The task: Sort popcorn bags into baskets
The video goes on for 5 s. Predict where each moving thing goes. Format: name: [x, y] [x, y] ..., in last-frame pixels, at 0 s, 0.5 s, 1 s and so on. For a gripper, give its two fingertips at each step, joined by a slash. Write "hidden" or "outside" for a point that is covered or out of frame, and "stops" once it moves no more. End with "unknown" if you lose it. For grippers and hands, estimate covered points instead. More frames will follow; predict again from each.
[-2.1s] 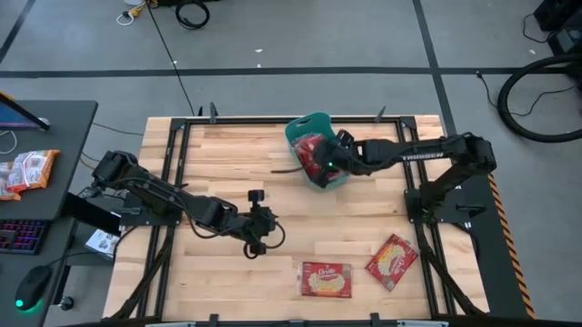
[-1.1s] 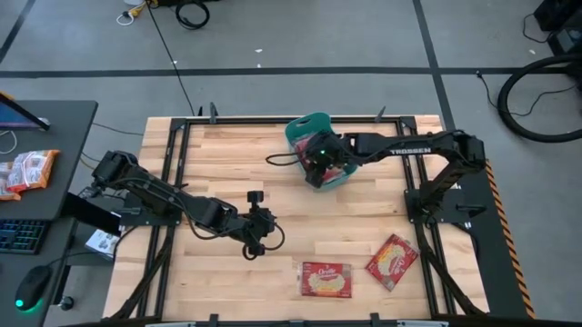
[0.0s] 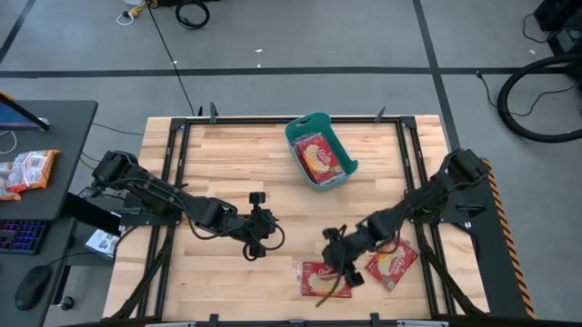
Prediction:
red popcorn bag: [326, 280] [321, 272] [310, 239] [311, 238] [312, 242] [311, 244] [309, 243] [318, 231] [309, 189] [309, 164] [314, 154]
robot's left gripper: [278, 220]/[278, 225] [284, 229]/[284, 233] [293, 240]/[293, 245] [297, 231]/[297, 235] [297, 235]/[297, 239] [298, 239]/[299, 243] [298, 243]/[298, 247] [294, 253]/[293, 258] stops
robot's right gripper: [330, 275]/[326, 266] [325, 276]/[322, 267] [310, 245]/[310, 237] [310, 255]/[309, 247] [313, 260]/[312, 252] [310, 263]/[310, 255] [313, 254]/[313, 253] [322, 241]/[322, 240] [309, 201]/[309, 201] [310, 159]/[310, 159] [304, 169]/[306, 165]

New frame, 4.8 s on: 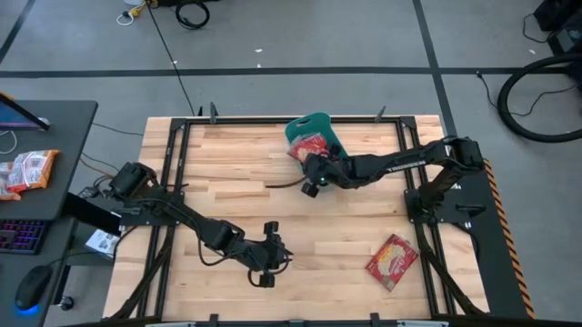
red popcorn bag: [392, 262] [392, 262] [392, 262] [392, 262] [367, 261] [314, 259] [314, 259] [315, 259] [319, 255] [319, 231] [317, 197]
robot's left gripper: [293, 255]/[292, 259] [293, 254]/[292, 259] [293, 254]/[293, 259] [293, 253]/[293, 258] [294, 251]/[293, 255] [294, 251]/[294, 255] [300, 255]/[300, 260] [298, 258]/[298, 262] [299, 262]/[299, 266] [299, 272]/[298, 277] [299, 266]/[299, 271]
robot's right gripper: [306, 165]/[307, 164] [308, 180]/[310, 174] [349, 256]/[348, 249] [397, 271]/[396, 264] [374, 266]/[373, 260] [326, 267]/[324, 262] [324, 280]/[321, 274] [325, 276]/[319, 262] [324, 267]/[324, 266] [337, 236]/[337, 235] [338, 204]/[338, 204]

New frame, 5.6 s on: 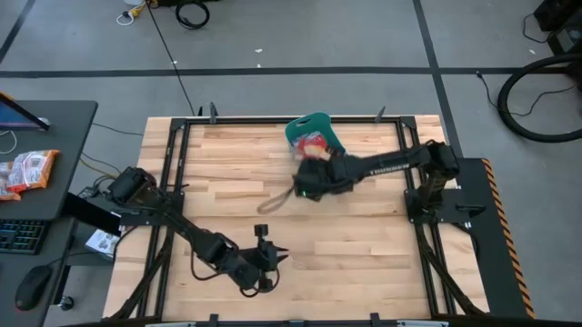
robot's left gripper: [288, 250]/[289, 255] [284, 255]/[284, 260] [284, 256]/[284, 261] [285, 253]/[285, 258] [287, 253]/[287, 258] [287, 254]/[286, 258] [286, 254]/[286, 259] [287, 254]/[287, 259] [286, 254]/[286, 259] [285, 255]/[285, 260] [273, 241]/[273, 245]
robot's right gripper: [319, 168]/[319, 168] [305, 168]/[308, 163] [306, 160]/[309, 152] [320, 158]/[318, 150] [317, 157]/[316, 151] [316, 160]/[318, 156] [303, 152]/[304, 147] [303, 144]/[304, 140] [307, 127]/[308, 124] [316, 160]/[317, 156] [322, 180]/[322, 178]

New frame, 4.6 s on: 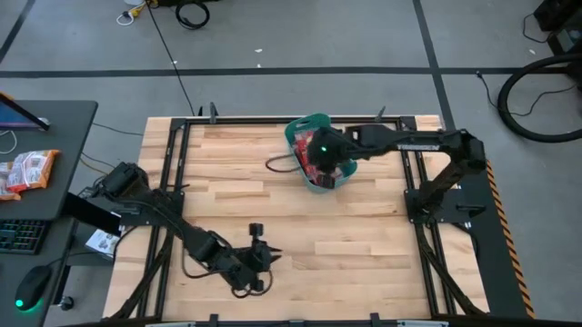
robot's left gripper: [283, 253]/[283, 258] [271, 236]/[271, 238] [251, 206]/[251, 206] [231, 191]/[231, 191] [224, 185]/[224, 185] stops
robot's right gripper: [315, 165]/[315, 161] [325, 185]/[326, 183] [339, 195]/[339, 193] [351, 193]/[351, 191] [361, 190]/[361, 188] stops

